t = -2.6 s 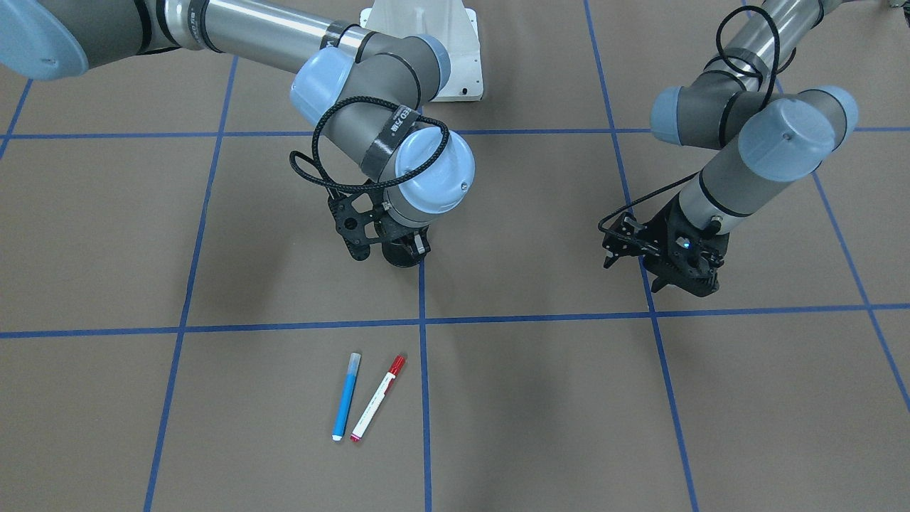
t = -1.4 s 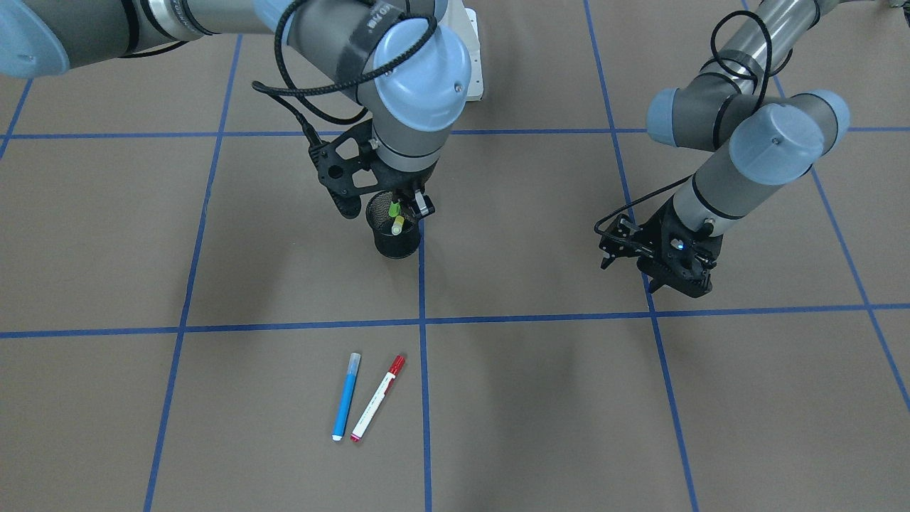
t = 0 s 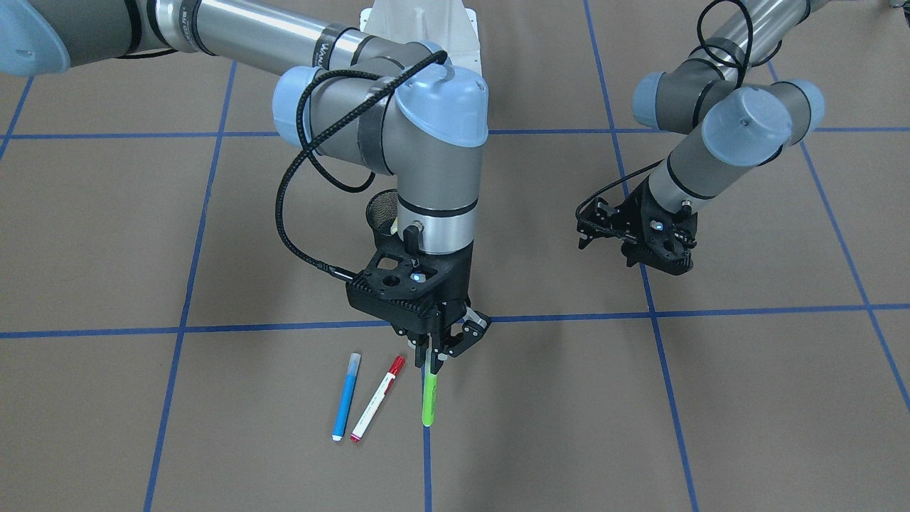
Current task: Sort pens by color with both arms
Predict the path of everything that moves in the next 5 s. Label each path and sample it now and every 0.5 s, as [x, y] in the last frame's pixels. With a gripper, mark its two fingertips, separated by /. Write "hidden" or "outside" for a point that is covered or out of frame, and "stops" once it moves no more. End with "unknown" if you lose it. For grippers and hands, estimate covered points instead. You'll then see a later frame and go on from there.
green marker: [429, 387] [423, 377] [417, 367] [410, 359] [403, 357] stops
robot's left gripper: [626, 263]/[582, 246] [633, 261]/[590, 245] [634, 260]/[590, 245] [625, 258]/[580, 242] [582, 233]/[535, 223] [509, 216]/[461, 208] [447, 205]/[393, 197] [424, 222]/[370, 215] [412, 235]/[363, 228] [412, 240]/[367, 236] [410, 241]/[374, 237]
robot's right gripper: [434, 369]/[423, 364] [436, 364]/[426, 361] [435, 356]/[424, 353] [431, 342]/[380, 332] [384, 320]/[326, 312] [286, 315]/[221, 309] [233, 324]/[166, 320] stops

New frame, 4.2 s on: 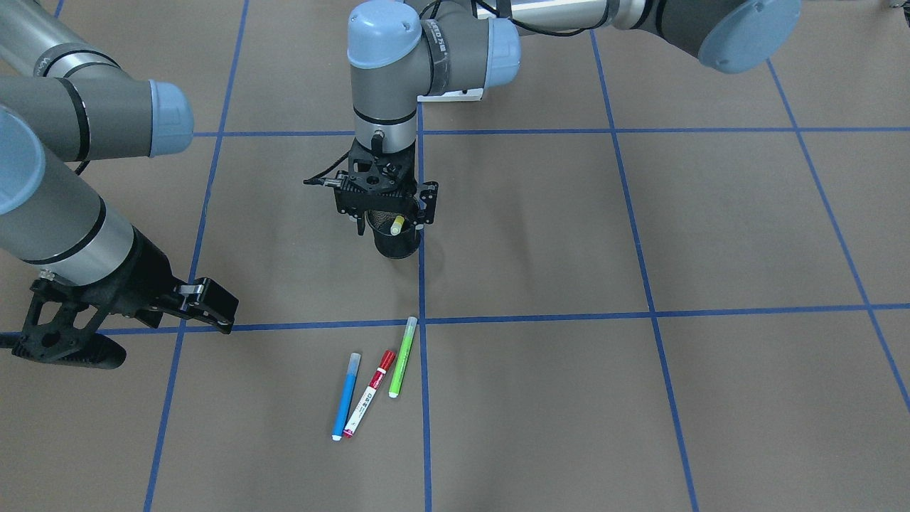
yellow marker: [397, 229] [397, 229] [397, 229] [397, 229] [397, 229] [397, 229] [397, 228] [398, 226] [404, 224] [410, 223] [415, 222]
robot's left gripper: [410, 239]/[364, 233] [411, 240]/[371, 236] [410, 241]/[378, 238] [415, 243]/[384, 239] [415, 244]/[384, 239] [415, 243]/[384, 238] [410, 240]/[384, 235] [405, 239]/[388, 235] [394, 230]/[384, 228] [394, 221]/[384, 218] [422, 242]/[411, 239]

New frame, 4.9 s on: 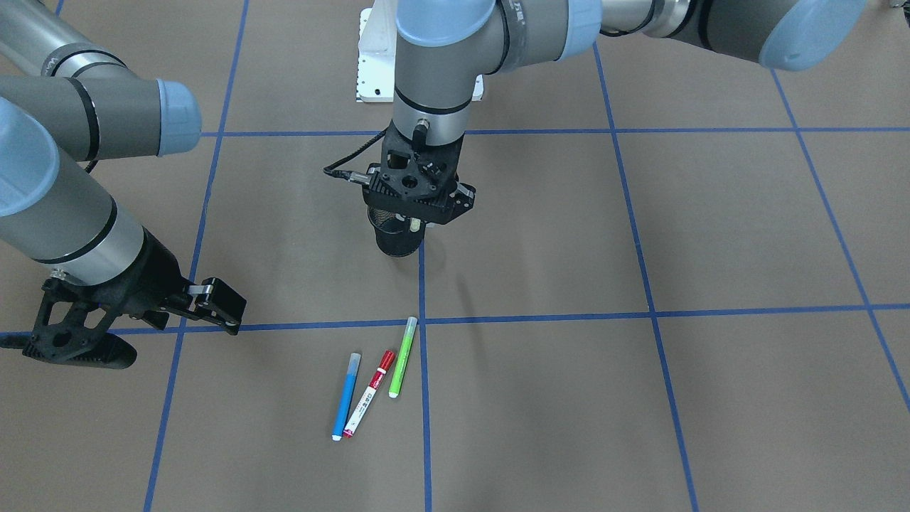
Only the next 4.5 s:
yellow marker: [415, 222] hidden hidden hidden hidden [454, 324] stops
robot's left gripper: [418, 233]/[408, 231] [435, 306]/[424, 304] [450, 343]/[440, 342] [439, 343]/[429, 342] [435, 344]/[418, 341] [488, 354]/[430, 344] [656, 347]/[595, 331] [842, 316]/[783, 293] outside/[909, 245] outside
robot's right gripper: [236, 328]/[169, 325] [234, 328]/[167, 325] [237, 323]/[168, 321] [237, 324]/[168, 321] [237, 324]/[168, 321] [233, 324]/[164, 322] [192, 345]/[118, 346] [80, 381]/[1, 385] outside outside

